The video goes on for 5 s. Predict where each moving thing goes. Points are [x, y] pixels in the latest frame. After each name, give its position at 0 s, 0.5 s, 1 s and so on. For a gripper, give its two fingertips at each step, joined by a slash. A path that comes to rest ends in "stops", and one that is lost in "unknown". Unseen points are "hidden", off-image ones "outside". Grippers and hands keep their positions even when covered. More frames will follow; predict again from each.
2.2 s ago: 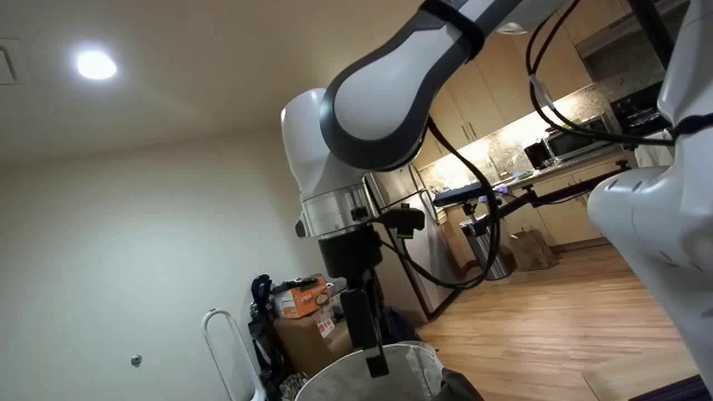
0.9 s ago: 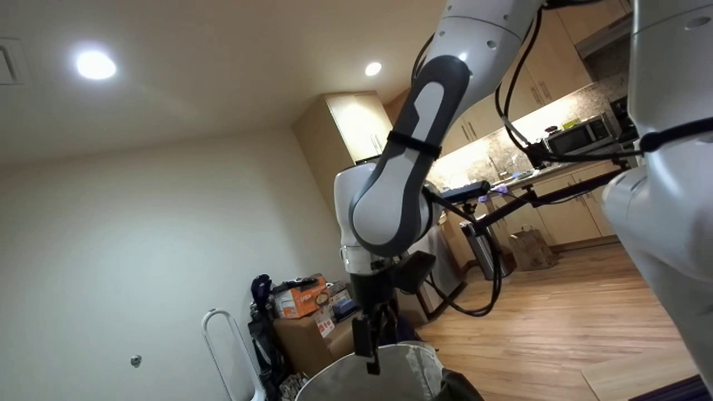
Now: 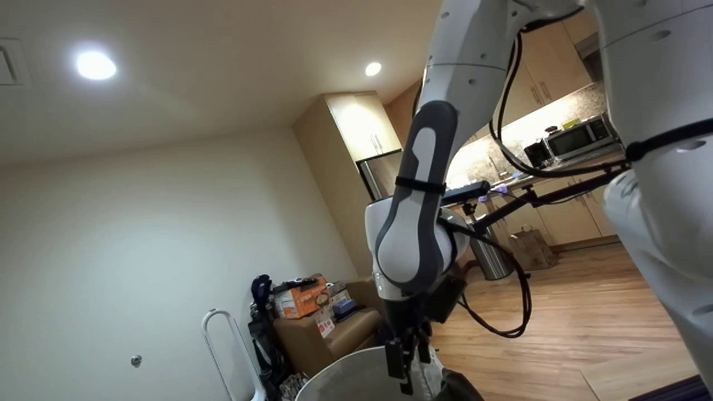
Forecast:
gripper: [425, 363]/[408, 391] [428, 354]/[412, 381] [421, 350]/[404, 376] [412, 336]/[393, 356] [425, 357]/[407, 379] [424, 400]/outside outside outside [397, 400]/outside outside outside

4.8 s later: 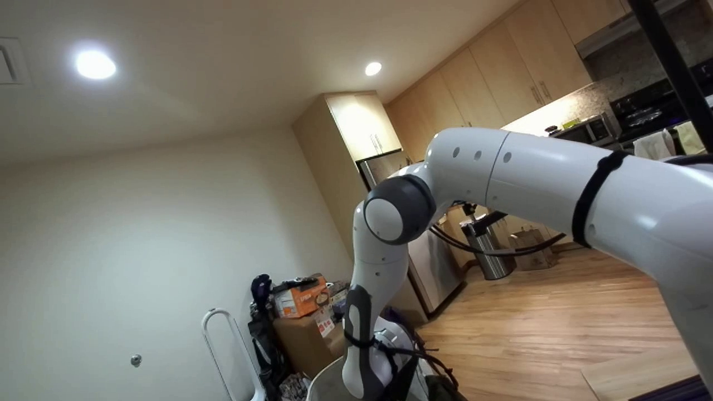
gripper: outside outside outside [359, 393]/outside [354, 397]/outside [350, 386]/outside [318, 344]/[305, 367] [337, 391]/outside outside outside outside

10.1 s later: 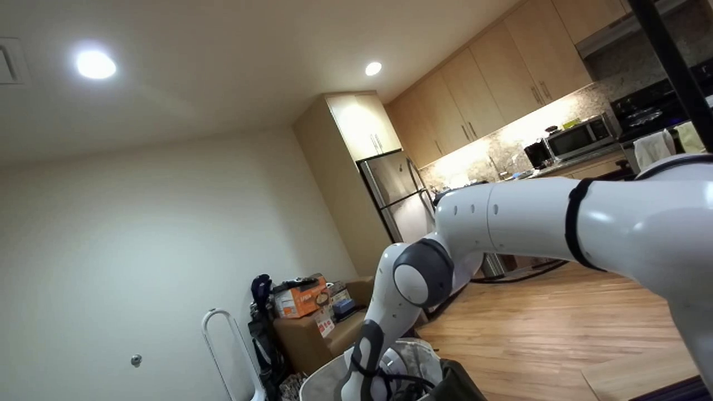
dark cloth garment: hidden hidden hidden hidden hidden [270, 375] [210, 375] [137, 389] [80, 398] hidden hidden
gripper: outside outside outside [303, 385]/[302, 388] [298, 383]/[297, 386] [238, 347]/[237, 350] [220, 347]/[219, 350] [104, 397]/[102, 400] outside outside outside

